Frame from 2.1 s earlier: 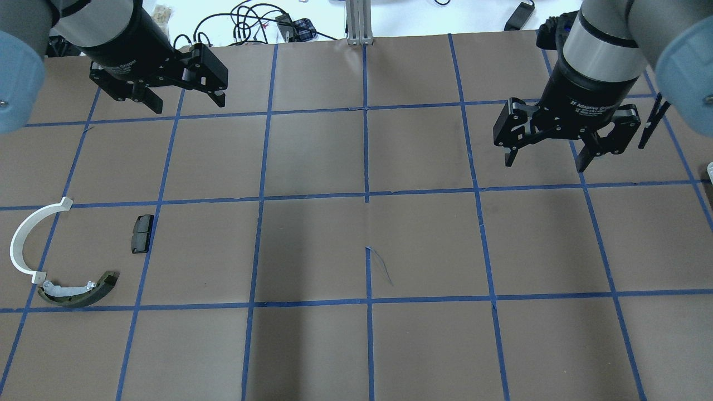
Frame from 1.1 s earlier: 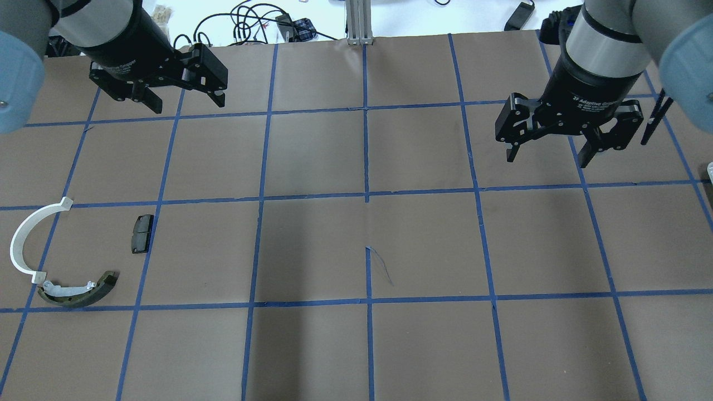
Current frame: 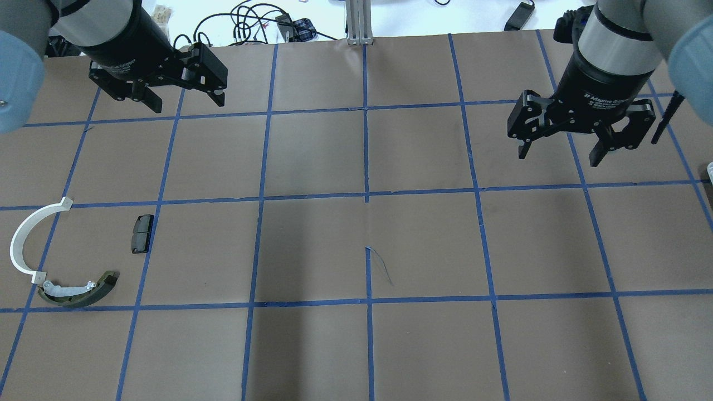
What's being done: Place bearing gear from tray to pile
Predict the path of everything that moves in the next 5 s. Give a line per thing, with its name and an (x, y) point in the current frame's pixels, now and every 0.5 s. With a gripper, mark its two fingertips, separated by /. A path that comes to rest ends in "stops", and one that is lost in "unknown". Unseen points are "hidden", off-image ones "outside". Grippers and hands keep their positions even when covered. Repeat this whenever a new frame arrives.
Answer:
robot's right gripper: (524, 154)/(590, 162) (595, 141)/(662, 157) (674, 142)/outside outside outside outside outside outside outside outside outside

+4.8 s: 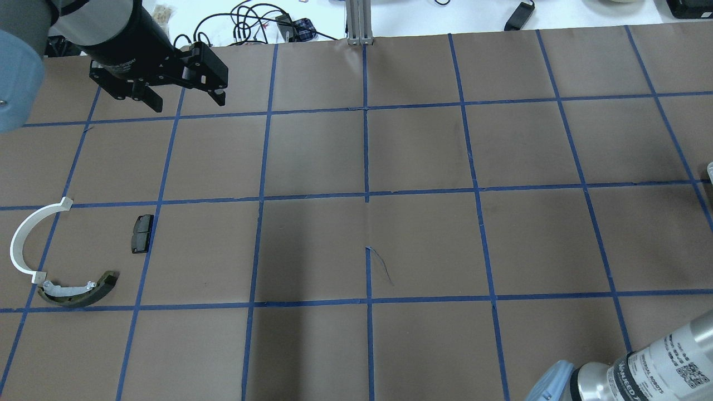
small black bearing gear: hidden hidden hidden hidden (618, 144) (551, 153) (442, 168) (372, 190) (327, 215) stops
robot's right gripper: outside outside outside outside (662, 155)/(675, 157) (522, 140)/(533, 142) (413, 169)/(423, 173) (342, 199)/(352, 204) (326, 213)/(336, 217) (324, 199)/(351, 211) (397, 150)/(436, 167)

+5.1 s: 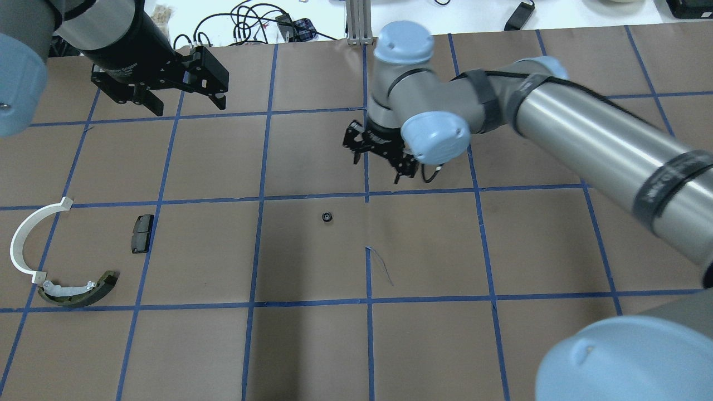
small black bearing gear: (326, 217) (326, 217) (326, 217) (326, 217) (326, 217) (326, 217) (326, 217) (325, 214) (301, 207) (228, 190) (124, 203)
robot's left gripper: (165, 111)/(222, 105) (173, 124)/(229, 119) (196, 162)/(251, 159) (273, 177)/(321, 172) (292, 199)/(333, 196) (301, 217)/(340, 214) (310, 217)/(344, 214) (321, 216)/(334, 215) (299, 202)/(312, 201) (205, 187)/(218, 186) (112, 203)/(124, 204)
robot's right gripper: (418, 145)/(457, 162) (561, 133)/(608, 148) (653, 149)/(704, 168) outside outside outside outside outside outside outside outside

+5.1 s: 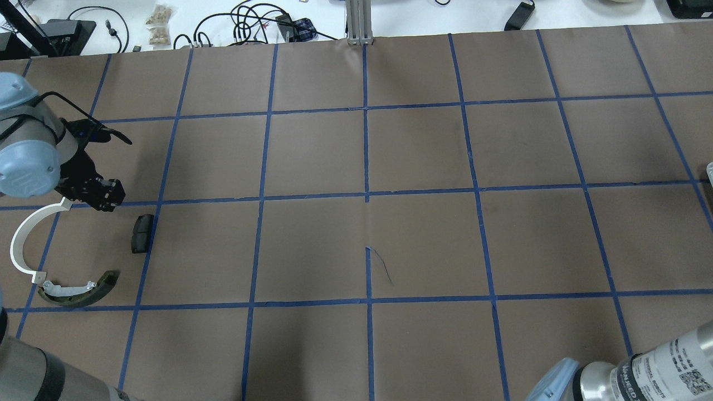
small black bearing gear: (107, 207) (101, 226) (100, 228) (100, 228) (100, 228) (100, 228) (100, 228) (100, 228) (100, 228) hidden hidden
small black bearing gear: hidden hidden (607, 145) (455, 168) (367, 203) (355, 216) (342, 230) stops
robot's left gripper: (105, 207)/(117, 208) (89, 220)/(107, 222) (76, 204)/(113, 207) (91, 161)/(136, 161) (136, 127)/(190, 123) (166, 132)/(223, 127) (175, 140)/(231, 135) (226, 181)/(278, 175) (281, 211)/(325, 203) (309, 228)/(349, 221) (318, 235)/(352, 229)
robot's right gripper: outside outside (592, 141)/(603, 144) (448, 164)/(458, 167) (358, 203)/(366, 208) (342, 224)/(351, 229) (331, 208)/(366, 225) (401, 149)/(443, 163) (482, 125)/(530, 138) (499, 127)/(553, 137) (504, 136)/(560, 145)

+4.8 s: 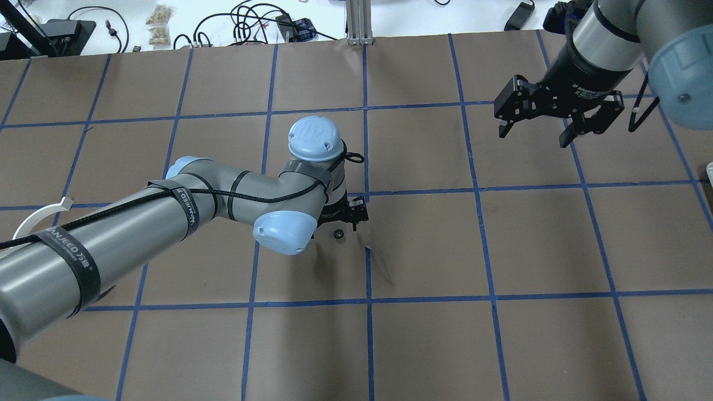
small black bearing gear: (339, 234) (339, 234) (332, 227) (296, 210) (211, 211) (143, 213) (109, 218) (114, 225) stops
robot's left gripper: (314, 233)/(353, 226) (327, 234)/(345, 231) (330, 224)/(340, 223) (280, 207)/(291, 206) (187, 206)/(198, 206) (119, 215)/(129, 215) (104, 218)/(114, 218) (101, 223)/(120, 223) (83, 195)/(124, 196) (127, 149)/(175, 147) (179, 119)/(234, 116)
robot's right gripper: (503, 134)/(559, 143) (508, 142)/(565, 149) (509, 146)/(567, 151) (497, 156)/(557, 154) (494, 154)/(552, 150) (499, 151)/(557, 149) stops

